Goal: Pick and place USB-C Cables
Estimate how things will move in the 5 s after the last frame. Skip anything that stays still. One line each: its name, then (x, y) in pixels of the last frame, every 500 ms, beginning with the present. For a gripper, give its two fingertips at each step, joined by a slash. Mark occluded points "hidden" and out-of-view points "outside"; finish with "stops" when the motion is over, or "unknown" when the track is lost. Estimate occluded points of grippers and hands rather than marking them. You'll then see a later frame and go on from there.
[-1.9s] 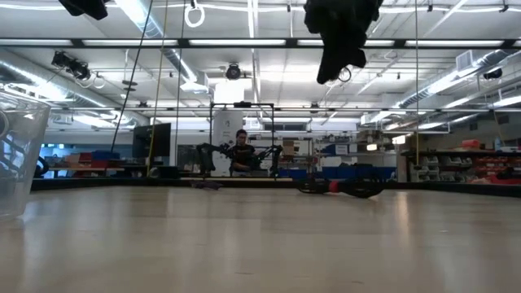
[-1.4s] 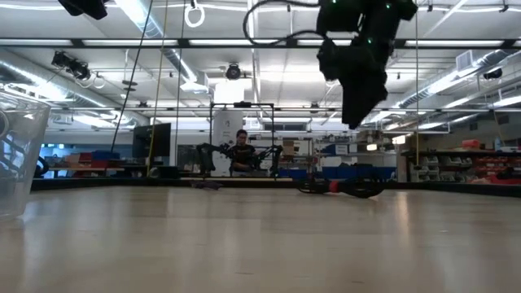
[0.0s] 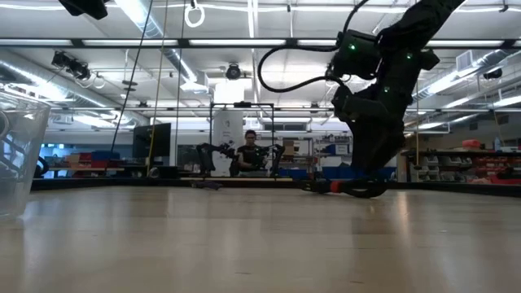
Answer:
black cable bundle with red strap: (342, 188) (339, 188) (319, 172) (279, 131) (249, 34) (265, 28) (243, 55) (221, 34) (217, 22) (210, 23) (168, 8)
robot's left gripper: (101, 14)/outside (101, 13)/outside (101, 13)/outside (103, 13)/outside outside outside outside/(161, 11) outside/(157, 32) (185, 11)/(170, 37) (173, 25)/(170, 29) (142, 8)/(137, 11)
robot's right gripper: (352, 172)/(365, 177) (351, 176)/(361, 181) (360, 180)/(360, 180) (321, 136)/(322, 137) outside (313, 28)/(313, 30) (295, 49)/(295, 51) (273, 31)/(274, 33) (269, 16)/(269, 19) (263, 8)/(264, 18) outside/(269, 15)

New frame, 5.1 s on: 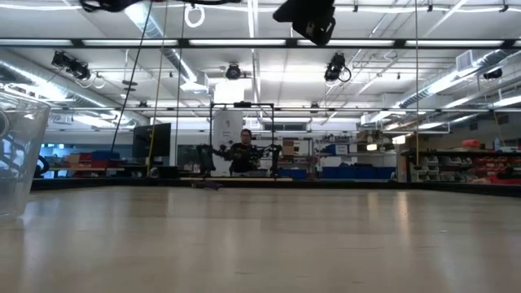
black cable bundle with red strap: (155, 2) (4, 33) hidden hidden (8, 156) stops
robot's left gripper: outside outside outside outside (49, 42)/(15, 42) (138, 74)/(122, 79) (195, 102)/(185, 103) (209, 111)/(198, 114) (212, 134)/(200, 138) (211, 159)/(196, 164) (218, 161)/(205, 167)
robot's right gripper: outside/(275, 16) outside/(289, 30) outside/(289, 31) outside/(289, 30) (280, 15)/(279, 43) (363, 45)/(355, 72) (510, 74)/(493, 87) outside (492, 76)/(473, 84) (471, 78)/(456, 83) (469, 78)/(454, 83)

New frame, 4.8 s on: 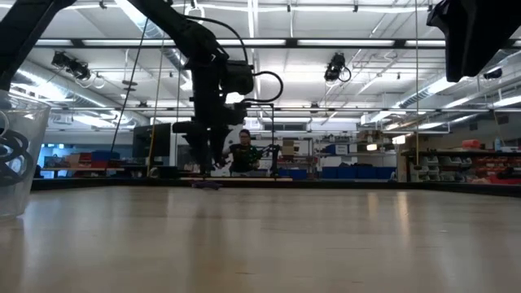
purple cable bundle: (207, 186) (207, 186) (207, 186) (206, 186) (196, 184) (194, 177) (218, 182) (236, 188) stops
robot's left gripper: (219, 159)/(206, 165) (213, 171)/(201, 175) (215, 176)/(205, 180) (213, 184)/(205, 189) (207, 187)/(207, 188) (204, 167)/(204, 167) (212, 82)/(212, 82) (204, 96)/(196, 99) (231, 149)/(219, 160) (239, 172)/(225, 183) (236, 178)/(228, 184)
robot's right gripper: (469, 78)/(454, 83) (468, 78)/(453, 82) (468, 76)/(452, 81) (469, 71)/(452, 79) (469, 68)/(452, 76) (466, 67)/(450, 76) (419, 69)/(409, 72) (399, 73)/(389, 77) (428, 66)/(411, 74) (427, 63)/(410, 72) (426, 61)/(408, 71)

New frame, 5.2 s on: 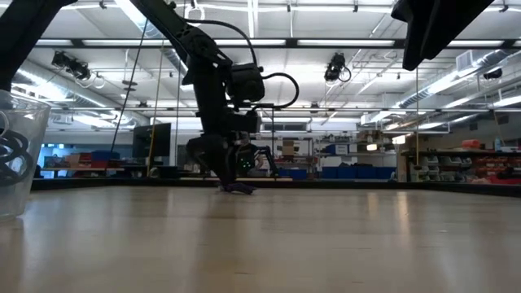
purple cable bundle: (236, 188) (229, 188) (221, 187) (199, 118) (186, 77) hidden hidden hidden hidden hidden hidden
robot's left gripper: (234, 180)/(229, 184) (230, 194)/(223, 199) (224, 191)/(223, 192) (210, 149)/(209, 149) (160, 44)/(159, 43) outside outside outside outside outside outside
robot's right gripper: (426, 61)/(408, 70) (436, 53)/(417, 67) (442, 52)/(420, 66) (440, 54)/(419, 67) (445, 57)/(423, 69) (434, 54)/(413, 66) (430, 29)/(410, 52) (442, 20)/(419, 47) outside outside outside

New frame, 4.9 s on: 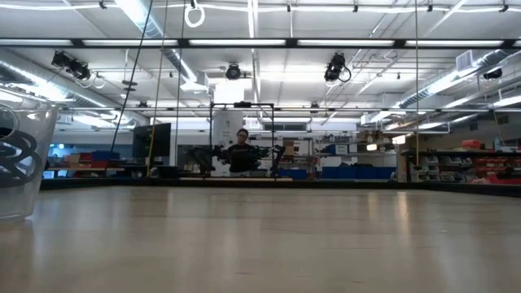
black cable bundle with red strap: (13, 157) (13, 157) (13, 157) (14, 158) (28, 159) (58, 159) (88, 158) (123, 156) (154, 155) (180, 156) (237, 160)
purple cable bundle: hidden hidden hidden hidden hidden hidden (26, 130) (72, 128) (116, 127) (151, 130) (210, 139)
clear plastic bin: (20, 156) (20, 156) (20, 156) (21, 156) (37, 157) (68, 164) (99, 170) (125, 171) (151, 173) (181, 174) (241, 171)
robot's left gripper: outside outside outside outside outside outside outside outside (19, 131)/(17, 130) (74, 196)/(73, 196) (157, 187)/(157, 187)
robot's right gripper: outside outside outside outside/(297, 14) outside/(316, 17) outside/(337, 33) (360, 35)/(348, 49) (361, 109)/(360, 109) (361, 175)/(361, 175) (348, 168)/(348, 168) (360, 184)/(360, 184)

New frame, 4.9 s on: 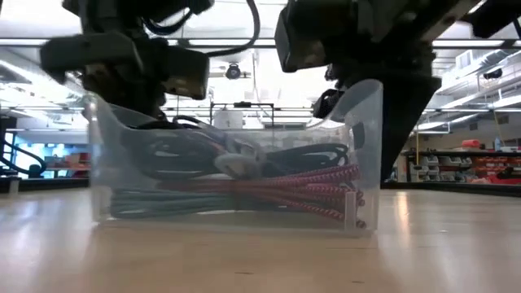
black cable bundle with red strap: (232, 160) (255, 163) (262, 165) stops
purple cable bundle: (204, 137) (234, 146) (243, 151) stops
clear plastic bin: (236, 171) (260, 170) (264, 171) stops
robot's left gripper: (149, 188)/(148, 187) (186, 185)/(186, 185) (205, 182)/(205, 182) (212, 180)/(213, 180) (208, 181)/(208, 181) (208, 181)/(208, 181) (195, 171)/(195, 170) (173, 163)/(173, 163) (187, 80)/(187, 79) outside outside
robot's right gripper: (363, 185)/(363, 185) (343, 179)/(343, 179) (333, 177)/(333, 177) (329, 177)/(329, 177) (332, 177)/(332, 177) (333, 177)/(333, 177) (329, 155)/(329, 155) (333, 134)/(333, 134) (322, 77)/(322, 77) (336, 6)/(336, 6) outside

